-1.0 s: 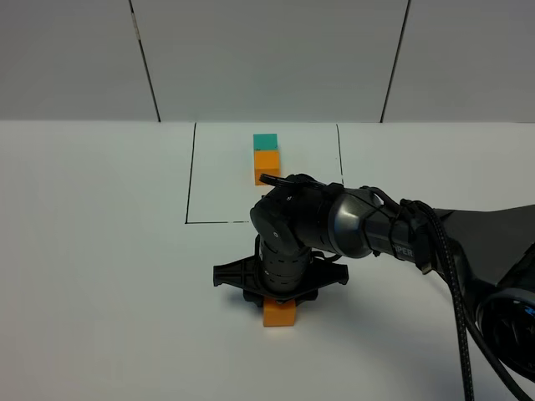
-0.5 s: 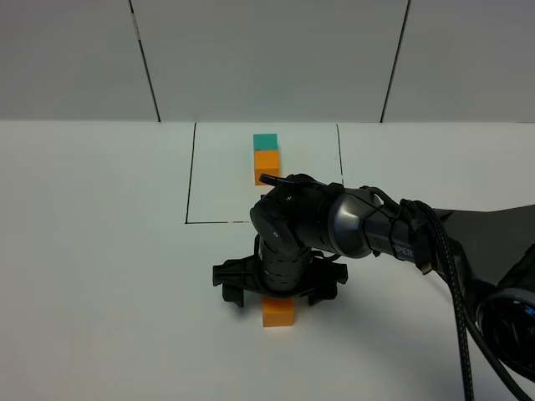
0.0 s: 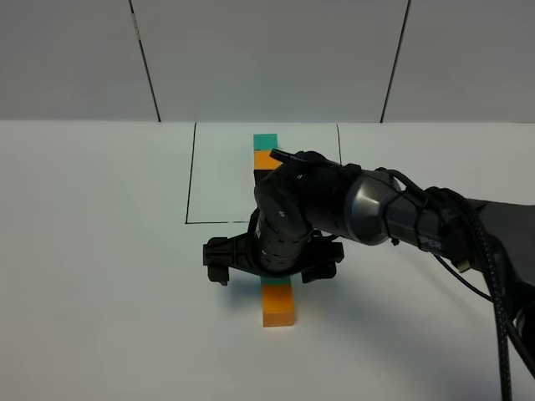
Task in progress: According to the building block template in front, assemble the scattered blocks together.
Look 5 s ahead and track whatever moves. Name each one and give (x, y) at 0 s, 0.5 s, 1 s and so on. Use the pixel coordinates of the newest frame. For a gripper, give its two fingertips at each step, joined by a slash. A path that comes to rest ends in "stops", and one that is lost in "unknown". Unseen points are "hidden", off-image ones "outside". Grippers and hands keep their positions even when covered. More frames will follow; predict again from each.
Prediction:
black robot gripper: (225, 285)/(305, 282) (241, 269)/(327, 258) (295, 244)/(380, 238) (395, 213)/(470, 215) (473, 206)/(533, 209) outside outside outside outside outside outside

